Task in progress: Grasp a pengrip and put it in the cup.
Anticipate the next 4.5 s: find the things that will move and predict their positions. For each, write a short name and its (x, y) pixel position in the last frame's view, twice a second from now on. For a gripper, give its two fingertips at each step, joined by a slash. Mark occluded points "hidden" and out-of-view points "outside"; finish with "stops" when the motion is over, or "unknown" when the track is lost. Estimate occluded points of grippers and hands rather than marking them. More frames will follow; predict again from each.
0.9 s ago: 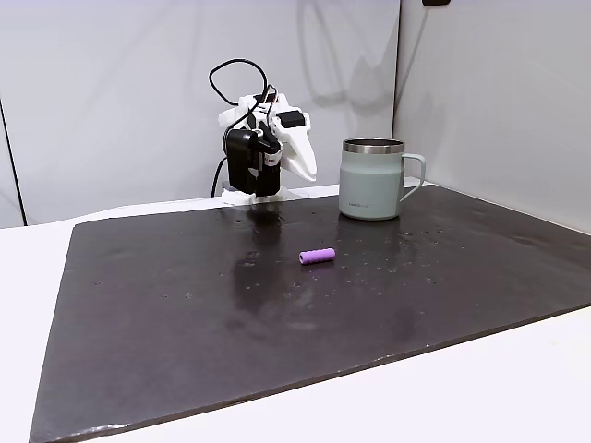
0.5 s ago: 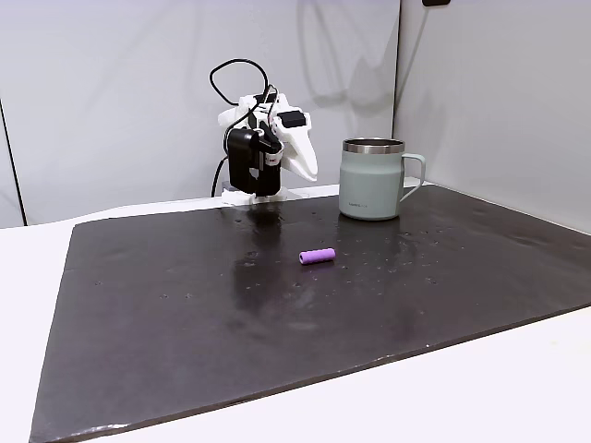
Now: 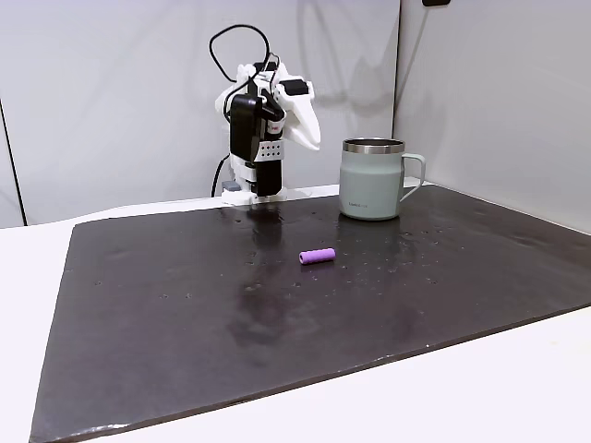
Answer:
purple pen grip: (317, 256) (317, 256) (317, 256) (317, 256) (317, 229) (319, 185) (320, 140) (335, 126) (360, 133) (380, 138)
white robot gripper: (318, 143)/(317, 150) (326, 107)/(318, 122) (319, 152)/(308, 161) (320, 214)/(305, 210) (322, 220)/(308, 210) (320, 181)/(311, 173) (319, 141)/(313, 136) (338, 123)/(328, 121) (370, 120)/(350, 121) (395, 117)/(368, 120)

